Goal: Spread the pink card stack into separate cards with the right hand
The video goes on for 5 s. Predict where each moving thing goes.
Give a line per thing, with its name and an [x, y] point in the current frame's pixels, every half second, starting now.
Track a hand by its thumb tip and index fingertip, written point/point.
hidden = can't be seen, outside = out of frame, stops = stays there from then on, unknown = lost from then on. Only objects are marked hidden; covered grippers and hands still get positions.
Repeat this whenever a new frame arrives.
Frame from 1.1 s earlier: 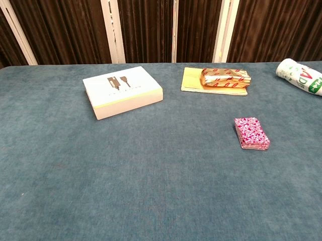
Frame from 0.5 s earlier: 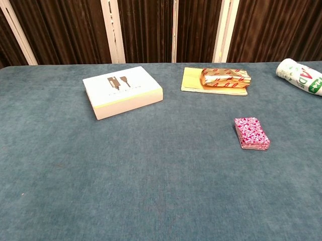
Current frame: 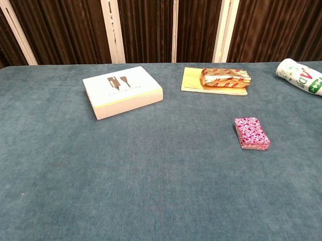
pink patterned cards: [252, 132] [252, 132] [252, 132] [252, 132] [252, 132] [252, 132] [251, 132] [274, 113] [285, 120] [281, 123] [277, 127]
pink patterned cards: [252, 134] [252, 134] [252, 134] [252, 134] [252, 134] [252, 134] [250, 134] [262, 128] stops
pink patterned cards: [252, 133] [252, 133] [252, 133] [252, 133] [252, 133] [252, 133] [251, 133] [274, 114] [285, 121] [281, 124] [279, 128]
right robot hand: outside [311, 119]/[284, 66] [263, 133]/[242, 88] [251, 141]/[235, 104] [258, 146]/[242, 113] [263, 149]/[249, 117] [262, 148]/[250, 118] [285, 129]/[274, 99] [297, 135]/[286, 107] [293, 138]/[283, 110] [291, 142]/[279, 112]

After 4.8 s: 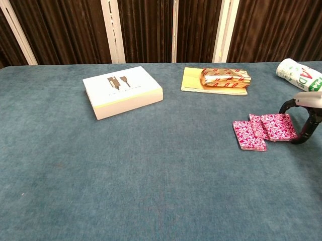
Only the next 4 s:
pink patterned cards: [279, 127] [276, 128] [274, 128] [274, 128] [273, 129] [273, 129] [280, 123] [298, 119] [315, 123]
right robot hand: [291, 142]/[281, 114] [290, 142]/[276, 108] [285, 142]/[269, 106] [284, 144]/[270, 114] [281, 143]/[269, 117] [280, 142]/[270, 118] [288, 137]/[276, 112] [306, 134]/[293, 109] [321, 137]/[311, 112]

